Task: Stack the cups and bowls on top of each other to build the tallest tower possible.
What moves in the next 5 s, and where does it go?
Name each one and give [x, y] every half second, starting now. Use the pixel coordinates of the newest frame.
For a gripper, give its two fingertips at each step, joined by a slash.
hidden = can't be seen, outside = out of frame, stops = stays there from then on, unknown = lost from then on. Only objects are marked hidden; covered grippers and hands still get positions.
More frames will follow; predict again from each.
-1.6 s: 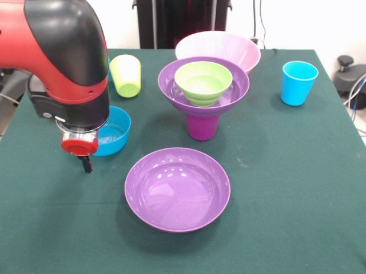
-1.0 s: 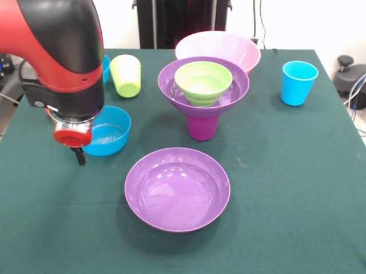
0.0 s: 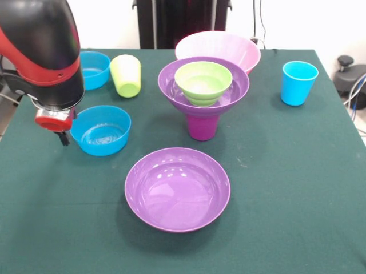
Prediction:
translucent blue bowl: [101, 130] [101, 130] [101, 130] [101, 130] [101, 130] [111, 129] [111, 118] [113, 98] [123, 76] [157, 77] [182, 69]
gripper: [75, 117]/[70, 136] [80, 129]/[74, 147] [96, 142]/[89, 159] [111, 142]/[106, 159] [117, 146]/[115, 155] [114, 150]/[114, 150] [112, 145]/[112, 145] [109, 118]/[109, 118] [118, 93]/[118, 93] [147, 95]/[147, 95] [174, 86]/[174, 86]

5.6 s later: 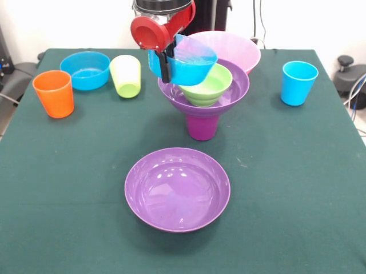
translucent blue bowl: [182, 60] [178, 66] [182, 70] [188, 66] [194, 62] [200, 57] [198, 54] [194, 55] [197, 59] stops
small green bowl: [203, 83] [203, 83] [203, 83] [203, 83] [203, 83] [201, 80] [195, 75] [191, 75] [195, 77] stops
wide purple bowl: [204, 87] [204, 87] [204, 87] [204, 87] [204, 87] [203, 85] [198, 82] [195, 82] [198, 83] stops
gripper: [172, 75]/[172, 75] [166, 82]/[166, 82] [172, 87]/[172, 87] [177, 84]/[177, 84] [183, 80]/[183, 80] [189, 75]/[189, 75] [188, 71]/[188, 71] [187, 73]/[187, 73] [189, 78]/[189, 78] stops

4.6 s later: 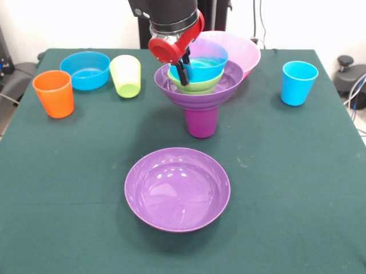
translucent blue bowl: [198, 60] [198, 60] [199, 60] [200, 60] [201, 61] [202, 63] [202, 63] [203, 63] [203, 63] [202, 66] [201, 70]
gripper: [190, 78]/[190, 78] [190, 78]/[190, 78] [191, 78]/[191, 78] [191, 78]/[191, 78] [191, 79]/[191, 79] [192, 79]/[192, 79] [193, 79]/[193, 79] [194, 79]/[194, 79] [194, 79]/[194, 79] [194, 79]/[194, 79] [199, 72]/[189, 86]

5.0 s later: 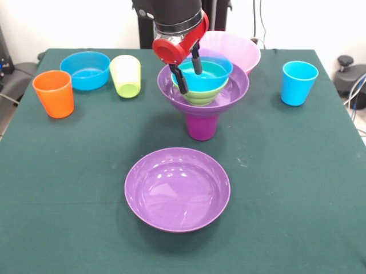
gripper: [199, 72]/[189, 86] [199, 72]/[189, 86] [199, 68]/[189, 82] [201, 51]/[190, 66] [191, 34]/[179, 50] [174, 34]/[159, 49] [158, 48]/[142, 63] [147, 85]/[133, 100] [149, 98]/[137, 113] [152, 99]/[141, 115] [154, 99]/[143, 115]

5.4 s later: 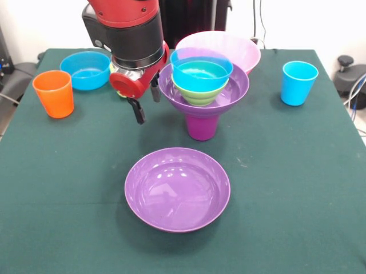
gripper: [157, 100]/[146, 116] [157, 97]/[147, 113] [159, 89]/[149, 106] [164, 83]/[154, 100] [164, 80]/[155, 97] [153, 75]/[144, 92] [140, 71]/[128, 88] [134, 68]/[118, 85] [131, 83]/[112, 101] [136, 106]/[118, 125] [124, 92]/[106, 110]

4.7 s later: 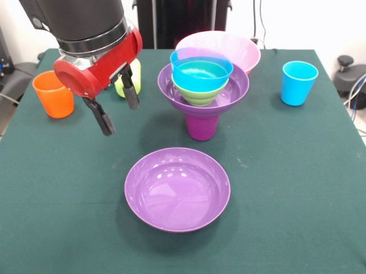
gripper: [135, 107]/[117, 126] [121, 74]/[102, 91] [147, 6]/[129, 20] outside outside outside outside [253, 5]/[241, 13] [247, 11]/[236, 19] [249, 25]/[237, 32] [250, 37]/[239, 42]

